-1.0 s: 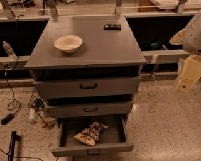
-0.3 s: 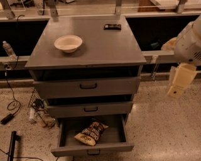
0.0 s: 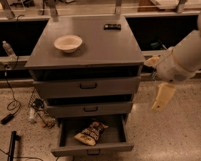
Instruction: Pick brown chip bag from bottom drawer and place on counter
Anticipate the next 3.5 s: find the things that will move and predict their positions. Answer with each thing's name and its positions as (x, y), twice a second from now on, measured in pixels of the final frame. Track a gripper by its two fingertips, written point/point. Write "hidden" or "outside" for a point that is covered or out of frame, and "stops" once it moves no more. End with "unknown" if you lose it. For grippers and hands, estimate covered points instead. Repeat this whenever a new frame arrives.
robot gripper with yellow fingers: (144, 64)/(156, 110) (118, 77)/(131, 119) (109, 80)/(121, 120) (103, 81)/(116, 119) (98, 83)/(111, 119) (95, 85)/(108, 117) (97, 91)/(106, 115) (107, 104)/(111, 119)

